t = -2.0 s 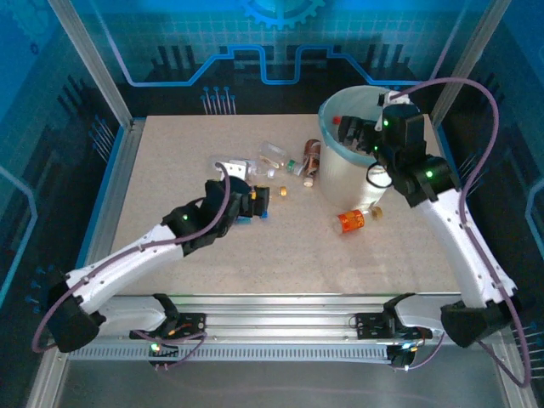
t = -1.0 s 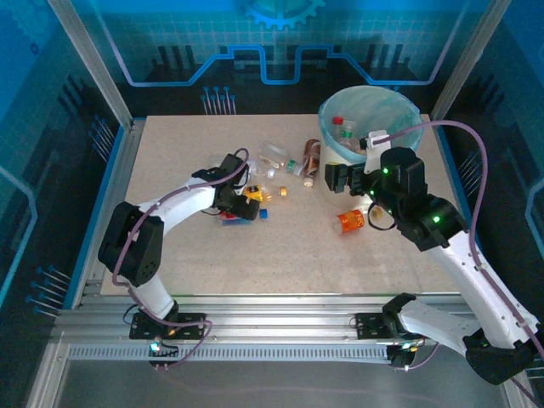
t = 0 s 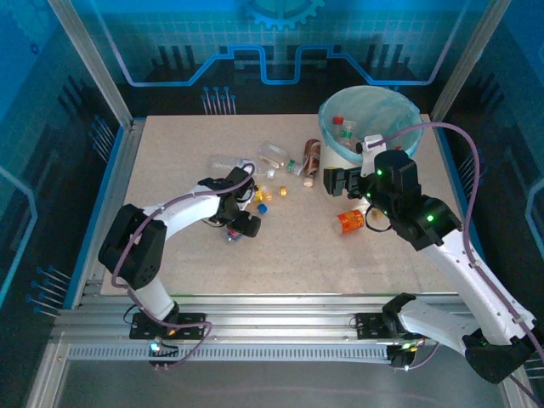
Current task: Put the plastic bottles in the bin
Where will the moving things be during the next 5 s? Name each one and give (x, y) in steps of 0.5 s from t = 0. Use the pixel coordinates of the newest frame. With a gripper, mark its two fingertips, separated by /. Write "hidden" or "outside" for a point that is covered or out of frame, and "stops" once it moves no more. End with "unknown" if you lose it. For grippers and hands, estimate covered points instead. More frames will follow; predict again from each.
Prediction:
clear bottle with blue cap: (244, 223) (244, 221) (243, 220) (259, 208) (272, 205) (277, 205) (278, 205) (290, 186) (350, 131) (364, 127) (366, 133)
robot's left gripper: (226, 221)/(251, 231) (229, 224)/(248, 231) (231, 224)/(246, 230) (247, 213)/(260, 220) (265, 206)/(274, 217) (270, 207)/(277, 220) (272, 208)/(279, 222) (265, 193)/(280, 218) (253, 189)/(269, 216) stops
robot's right gripper: (330, 169)/(365, 163) (331, 169)/(365, 163) (332, 170)/(367, 163) (320, 177)/(349, 164) (295, 187)/(312, 172) (290, 186)/(300, 176) (286, 185)/(291, 179) (300, 166)/(305, 160) (360, 100)/(372, 95) (357, 102)/(367, 97) (354, 108)/(364, 103)

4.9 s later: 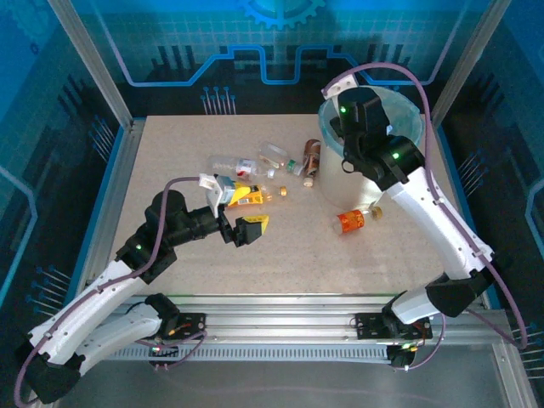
clear bottle with blue cap: (366, 133) hidden hidden (365, 151) stops
orange-label bottle with gold cap: (356, 219) (356, 219) (356, 219) (356, 219) (356, 219) (356, 219) (356, 219) (357, 219) (354, 222) (344, 226) (325, 220)
robot's left gripper: (250, 190)/(268, 216) (249, 191)/(267, 215) (253, 192)/(273, 212) (294, 209)/(314, 230) (325, 221)/(341, 246) (334, 215)/(350, 240) (339, 211)/(354, 233) (339, 210)/(353, 230) (338, 216)/(348, 232) (326, 227)/(333, 241) (305, 222)/(312, 239)
robot's right gripper: (355, 105)/(365, 100) (355, 116)/(368, 110) (353, 125)/(380, 114) (352, 134)/(386, 126) (369, 167)/(405, 158) (361, 173)/(396, 161) (360, 177)/(396, 163) (360, 177)/(397, 164) (360, 178)/(398, 163) (360, 178)/(397, 163) (349, 168)/(385, 154)

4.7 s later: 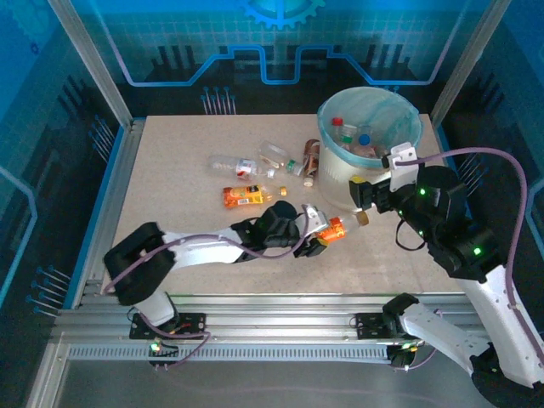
clear bottle with blue cap: (365, 151) (365, 151) (365, 151) (365, 151) (365, 151) (365, 151) (365, 151) hidden hidden hidden (353, 148)
orange-label bottle with gold cap: (337, 228) (313, 213) (290, 198) (289, 193) (293, 191) (318, 149) (342, 119) hidden hidden hidden hidden
robot's left gripper: (319, 226)/(326, 242) (287, 214)/(296, 232) (270, 198)/(282, 217) (279, 195)/(290, 214) (280, 193)/(292, 212) (273, 181)/(296, 212) (262, 180)/(289, 206) (261, 184)/(288, 209) (259, 183)/(287, 208) (250, 181)/(280, 203) (217, 179)/(250, 184)
robot's right gripper: (356, 176)/(393, 162) (342, 165)/(377, 149) (320, 167)/(340, 144) (309, 169)/(319, 156) (301, 168)/(309, 159) (310, 143)/(319, 136) (346, 75)/(362, 69) (352, 101)/(365, 94) (352, 112)/(374, 100) (347, 127)/(368, 117) (355, 141)/(374, 136)

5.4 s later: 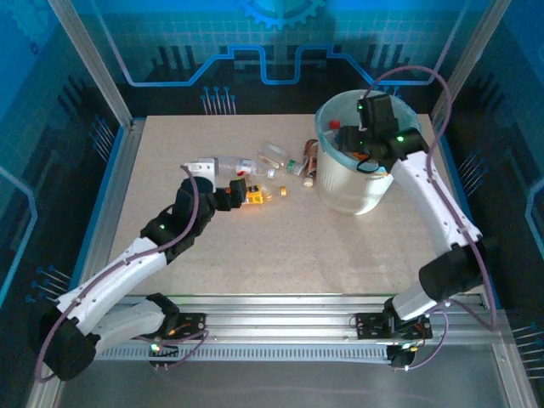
yellow-label bottle with yellow cap: (252, 195) (252, 195) (252, 195) (252, 198) (253, 196) (254, 188) (256, 177) (268, 174) (275, 180) (297, 162) (332, 132)
robot's left gripper: (206, 179)/(238, 179) (217, 175)/(246, 179) (231, 178)/(256, 189) (231, 192)/(253, 202) (234, 205)/(252, 213) (235, 208)/(247, 214) (242, 184)/(254, 193) (262, 181)/(270, 195) (269, 187)/(275, 202) (267, 181)/(277, 204) (242, 161)/(261, 194)
robot's right gripper: (347, 138)/(373, 138) (342, 130)/(371, 130) (310, 154)/(337, 144) (309, 154)/(336, 142) (309, 156)/(336, 144) (311, 157)/(338, 146) (309, 156)/(336, 145) (284, 156)/(304, 141) (281, 155)/(290, 146) (288, 149)/(290, 147) (348, 99)/(357, 95)

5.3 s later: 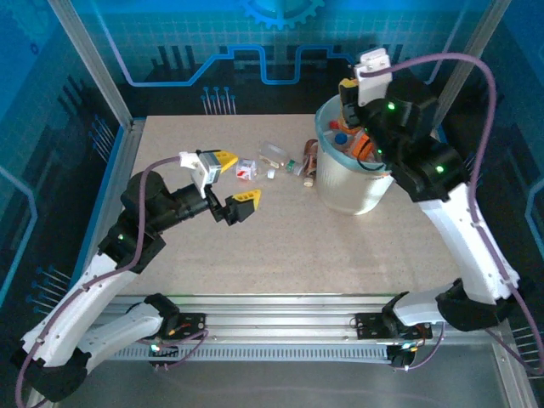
yellow-label bottle with yellow cap: (354, 113) (351, 119) (349, 125) (349, 127) (356, 126) (371, 125) hidden hidden hidden (370, 130) (370, 130)
robot's left gripper: (238, 159)/(259, 189) (235, 159)/(259, 187) (236, 161)/(259, 188) (239, 161)/(262, 187) (238, 161)/(262, 187) (233, 162)/(257, 188) (232, 162)/(256, 188) (231, 163)/(256, 188) (219, 156)/(250, 172) (215, 145)/(241, 157) (223, 156)/(245, 165)
robot's right gripper: (351, 81)/(361, 78) (351, 85)/(361, 84) (347, 87)/(356, 85) (342, 89)/(352, 86) (346, 86)/(355, 82) (331, 99)/(350, 87) (342, 108)/(357, 100) (333, 121)/(351, 115) (332, 104)/(363, 99) (316, 144)/(344, 133) (313, 154)/(339, 142)

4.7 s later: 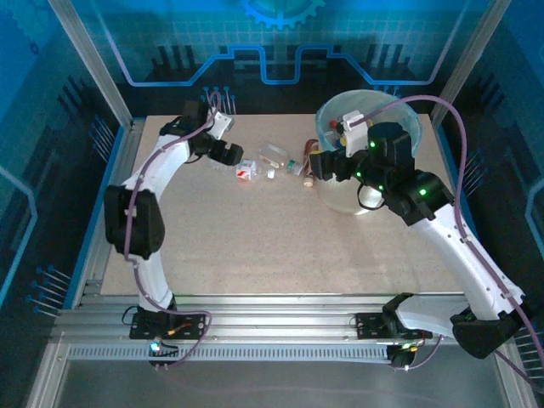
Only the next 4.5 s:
clear bottle with red-and-white label: (241, 167) (242, 172) (244, 174) (245, 175) (247, 184) (249, 202) (250, 210) (251, 215) (251, 215) (251, 201)
robot's left gripper: (214, 146)/(238, 156) (223, 160)/(245, 168) (225, 174)/(247, 182) (230, 150)/(252, 159) (231, 164)/(253, 171) (236, 190)/(258, 198) (230, 200)/(254, 209) (229, 212)/(253, 223) (232, 222)/(251, 230) (233, 208)/(249, 216)
robot's right gripper: (314, 154)/(341, 142) (310, 156)/(337, 143) (308, 159)/(335, 146) (311, 158)/(338, 145) (310, 160)/(338, 147) (311, 162)/(338, 149) (321, 172)/(350, 158) (322, 177)/(352, 163) stops

